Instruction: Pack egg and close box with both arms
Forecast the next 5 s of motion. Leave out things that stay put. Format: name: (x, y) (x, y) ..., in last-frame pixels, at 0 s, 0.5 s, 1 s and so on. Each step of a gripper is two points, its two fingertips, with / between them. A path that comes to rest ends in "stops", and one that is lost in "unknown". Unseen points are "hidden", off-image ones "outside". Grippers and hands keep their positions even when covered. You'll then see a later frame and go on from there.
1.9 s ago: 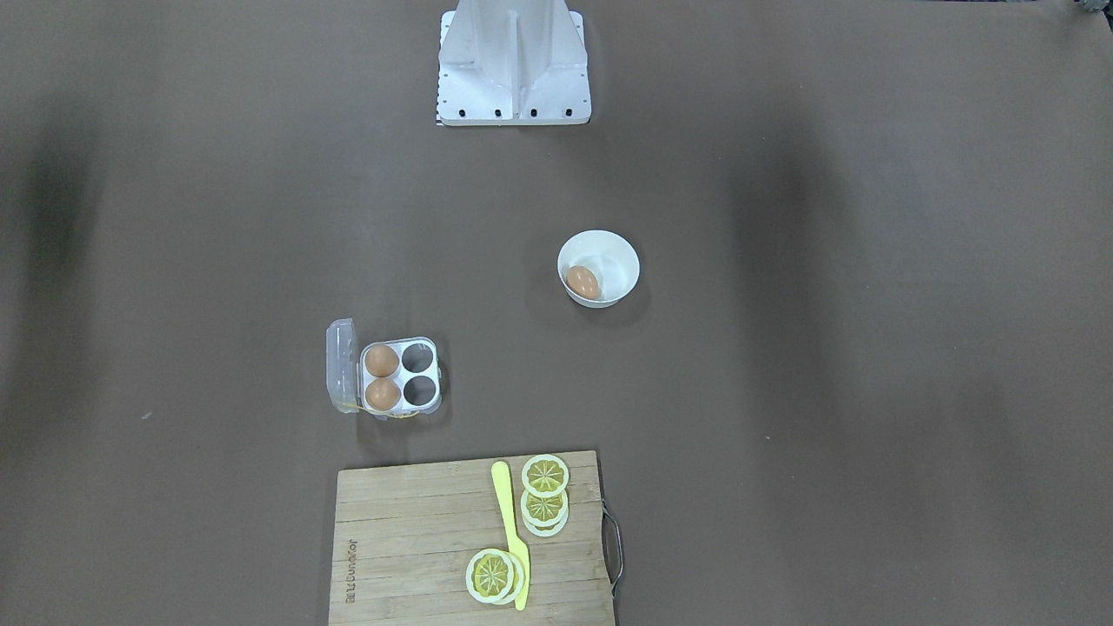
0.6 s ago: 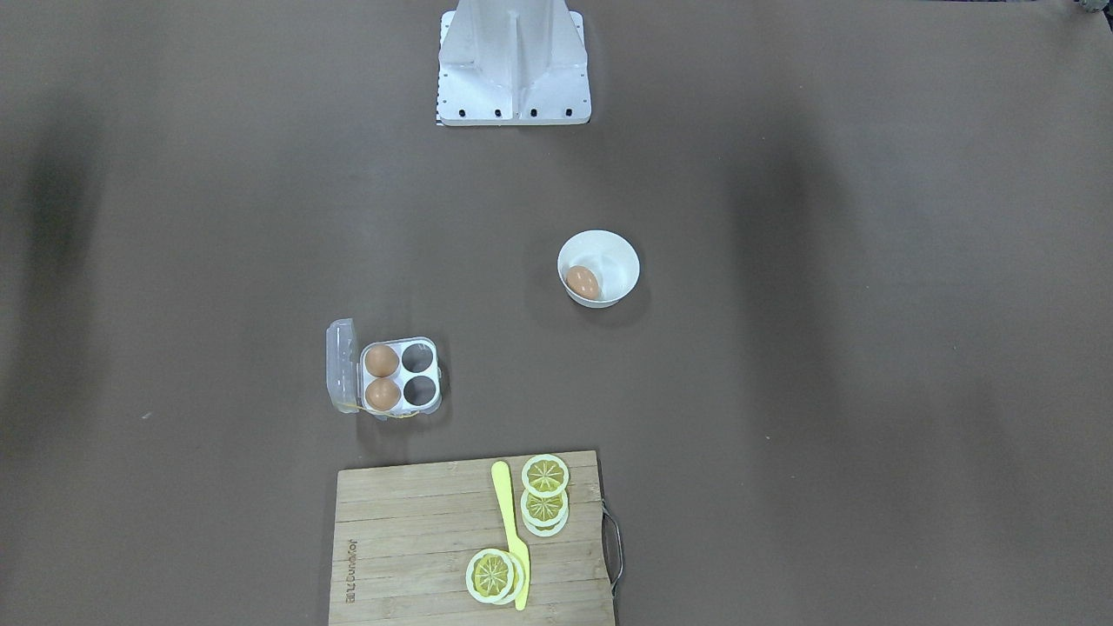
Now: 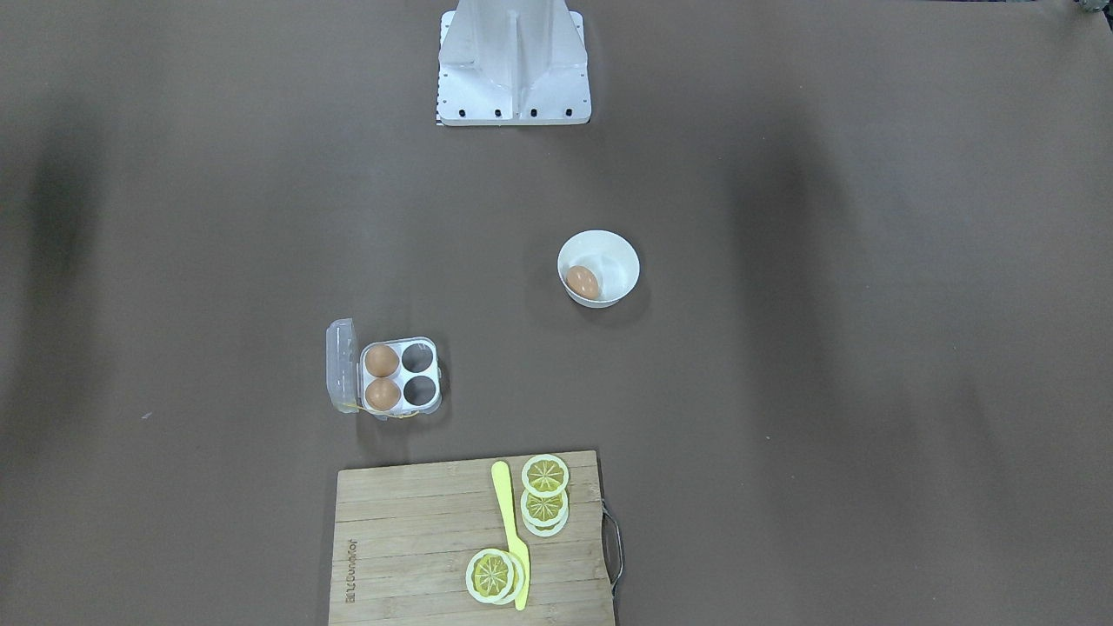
brown egg: (583, 282) (583, 282) (583, 282) (583, 282) (583, 282) (583, 282) (584, 283) (589, 282) (576, 287) (547, 297) (518, 307)
robot's left gripper: outside outside/(1095, 223) (956, 243)/(900, 255) (748, 249)/(694, 269) (661, 248)/(609, 263) (629, 261)/(586, 271) (610, 271)/(571, 278) (601, 274)/(569, 281) (596, 274)/(569, 279) (586, 272)/(558, 274) (535, 305)/(502, 297)

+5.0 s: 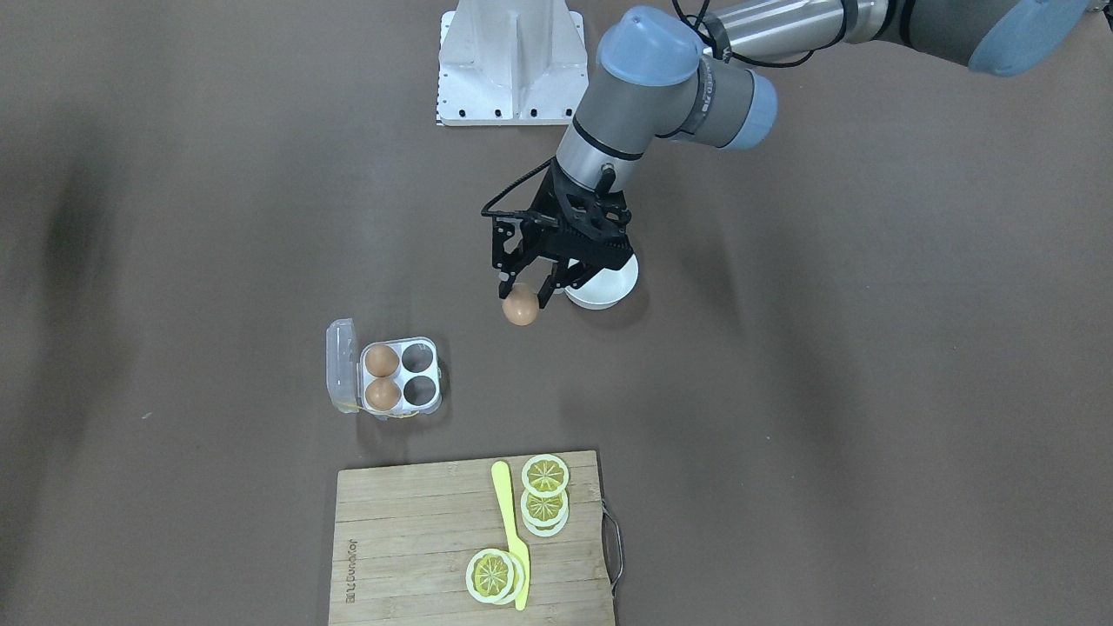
brown egg: (520, 306) (476, 331) (442, 338) (427, 319) (415, 331) (404, 343) (407, 351) (410, 358) stops
robot's left gripper: (539, 303)/(506, 295) (472, 350)/(439, 337) (460, 342)/(430, 328) (444, 319)/(416, 306) (410, 320)/(383, 305) (422, 347)/(395, 333) (424, 356)/(397, 343) (427, 363)/(401, 349) (429, 366)/(398, 350) (437, 364)/(387, 338) (442, 382)/(387, 351)

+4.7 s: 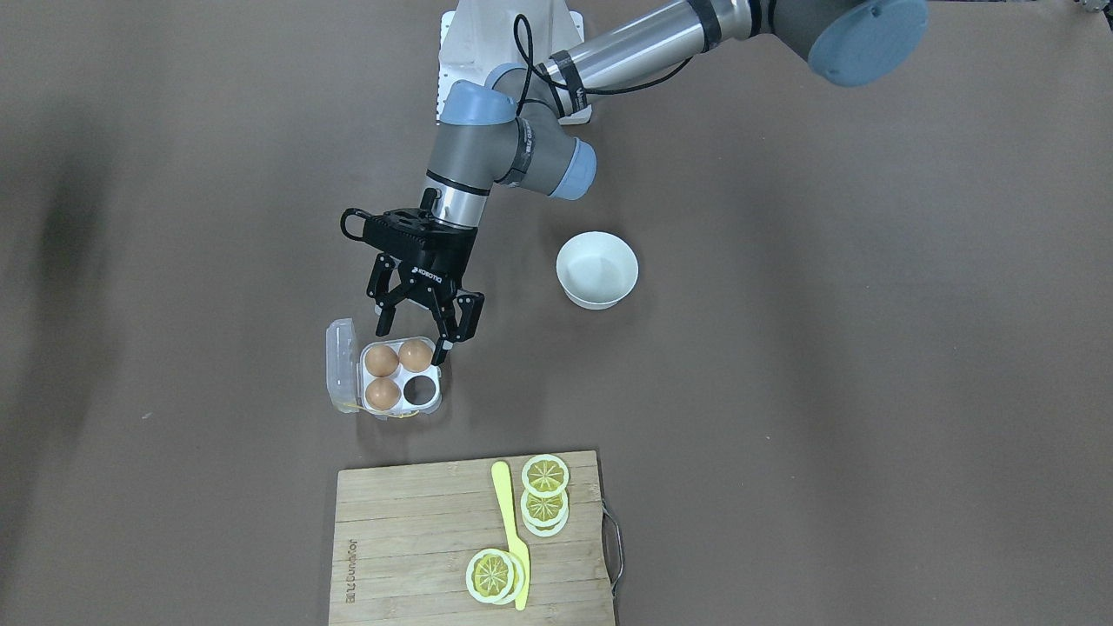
robot's left gripper: (434, 364)/(384, 337) (497, 414)/(436, 381) (774, 437)/(702, 419) (986, 402)/(917, 394) (1051, 395)/(984, 392) (1067, 391)/(1000, 390) outside/(1042, 387) outside outside outside outside
robot's right gripper: outside outside (62, 377)/outside (247, 393)/(232, 394) (345, 379)/(345, 379) (414, 376)/(414, 376) (225, 411)/(225, 411) outside outside outside outside

